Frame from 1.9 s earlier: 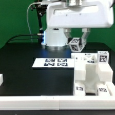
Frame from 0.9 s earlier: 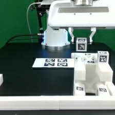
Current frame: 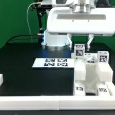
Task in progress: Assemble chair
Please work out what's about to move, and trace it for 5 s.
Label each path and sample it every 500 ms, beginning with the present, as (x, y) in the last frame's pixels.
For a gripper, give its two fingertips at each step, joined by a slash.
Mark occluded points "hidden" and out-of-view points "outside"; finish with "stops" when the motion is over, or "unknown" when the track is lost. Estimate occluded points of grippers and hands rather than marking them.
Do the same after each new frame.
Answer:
white cube nut with tags: (79, 51) (80, 55) (80, 55) (79, 56) (79, 56) (79, 56) (79, 56) (80, 56) stops
gripper: (75, 49)/(84, 49) (75, 53)/(85, 53) (75, 54)/(85, 54) (69, 54)/(91, 55) (70, 49)/(92, 51) (66, 47)/(88, 50) (69, 53)/(90, 56) (75, 54)/(84, 55) (77, 54)/(84, 56) (80, 54)/(81, 57) (77, 52)/(87, 57)

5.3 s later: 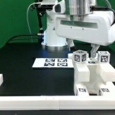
gripper: (74, 52)/(90, 57) (74, 53)/(92, 56) (78, 54)/(86, 56) (81, 55)/(83, 56) (80, 55)/(83, 57) (69, 55)/(86, 56) (70, 58)/(88, 60) (74, 59)/(82, 60) (77, 58)/(77, 60) (77, 57)/(76, 62) (72, 57)/(85, 61)

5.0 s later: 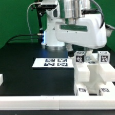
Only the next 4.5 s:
gripper: (72, 57)/(85, 61) (71, 58)/(91, 60) (77, 59)/(84, 60) (80, 58)/(82, 61) (82, 58)/(80, 61) (76, 57)/(85, 62) (75, 57)/(94, 59) (78, 58)/(86, 60) (82, 58)/(84, 61) (83, 58)/(81, 61)

